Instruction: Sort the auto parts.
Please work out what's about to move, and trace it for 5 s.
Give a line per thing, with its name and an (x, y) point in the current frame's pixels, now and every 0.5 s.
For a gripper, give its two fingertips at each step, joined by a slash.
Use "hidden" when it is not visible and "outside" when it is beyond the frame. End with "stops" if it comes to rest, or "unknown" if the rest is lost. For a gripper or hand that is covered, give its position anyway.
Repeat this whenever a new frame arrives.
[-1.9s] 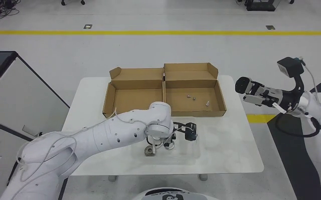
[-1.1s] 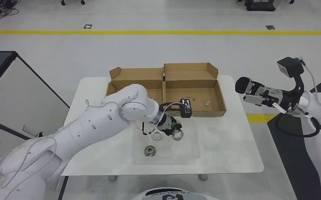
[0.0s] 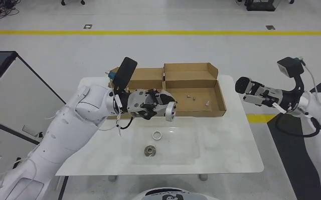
silver metal ring: (171, 111) (172, 114) (144, 100) (111, 80) (141, 92) (119, 82) (139, 91) (121, 83) (113, 83) (144, 80) (160, 73)
robot's left gripper: (176, 103)/(176, 104) (178, 105)/(178, 106) (153, 89)/(153, 90) (108, 61)/(107, 61) (156, 88)/(156, 89) (130, 72)/(129, 73) (146, 83)/(146, 84) (131, 74)/(130, 75) (122, 73)/(121, 74) (150, 74)/(150, 74) (165, 67)/(165, 68)

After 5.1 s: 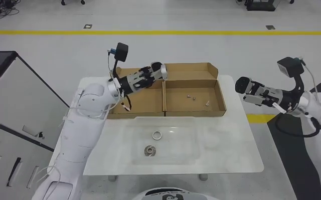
silver metal ring: (164, 71) (167, 87) (161, 86) (152, 90) (148, 96) (148, 99) (150, 102) stops
robot's left gripper: (165, 69)/(166, 69) (165, 85)/(165, 85) (159, 81)/(159, 81) (149, 89)/(149, 89) (148, 94)/(148, 94) (147, 96)/(147, 96) (144, 85)/(152, 104) (146, 70)/(154, 93) (150, 78)/(157, 105) (155, 97)/(162, 128) (159, 103)/(164, 135)

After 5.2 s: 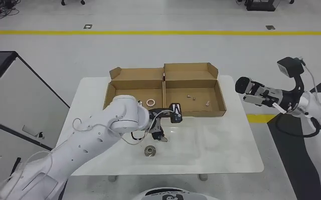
silver metal ring: hidden hidden (157, 135) (157, 135) (157, 135) (159, 139) (162, 143) (162, 143) (162, 143) (163, 143) (168, 140)
robot's left gripper: (162, 111)/(165, 143) (161, 119)/(162, 149) (157, 126)/(157, 142) (157, 126)/(157, 138) (157, 126)/(157, 137) (161, 128)/(160, 142) (162, 130)/(162, 143) (162, 132)/(161, 144) (162, 132)/(161, 143) (162, 138)/(162, 141) (169, 134)/(169, 134)

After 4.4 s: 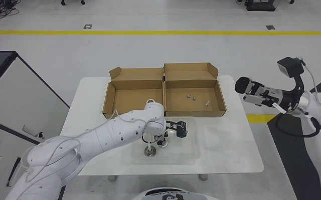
silver metal ring: (162, 143) (167, 141) (171, 136) (172, 129) (174, 117) (168, 109) (172, 114) (173, 117) (164, 119) (144, 123) (119, 109)
robot's left gripper: (162, 135)/(162, 144) (167, 136)/(167, 136) (170, 134)/(170, 134) (172, 125)/(172, 125) (177, 111)/(177, 112) (175, 100)/(174, 101) (179, 105)/(178, 105) (180, 111)/(179, 111) (176, 105)/(176, 106) (161, 105)/(161, 106) (161, 101)/(161, 102)

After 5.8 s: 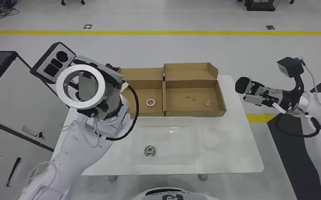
silver metal ring: (81, 86) (123, 92) (115, 92) (118, 81) (151, 59) (163, 67) (168, 78) (161, 82) (151, 89) (144, 94) (141, 100)
robot's left gripper: (93, 67)/(93, 68) (152, 76)/(152, 77) (112, 69)/(111, 70) (115, 72)/(115, 73) (153, 46)/(153, 47) (166, 52)/(166, 52) (167, 73)/(167, 74) (161, 79)/(161, 79) (149, 85)/(149, 85) (144, 91)/(144, 92) (141, 97)/(141, 97)

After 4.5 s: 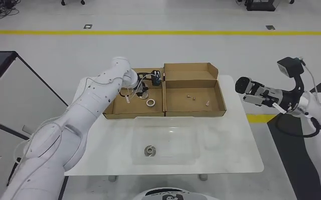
silver metal ring: (144, 94) (141, 100) (139, 102) (139, 102) (139, 102) hidden hidden hidden hidden hidden hidden
robot's left gripper: (144, 91)/(144, 92) (141, 97)/(141, 97) (140, 100)/(140, 100) (139, 96)/(140, 104) (140, 82)/(146, 103) (154, 69)/(161, 93) (159, 75)/(167, 103) (166, 85)/(177, 118) (170, 94)/(176, 128) (161, 114)/(166, 146) (154, 122)/(156, 153)

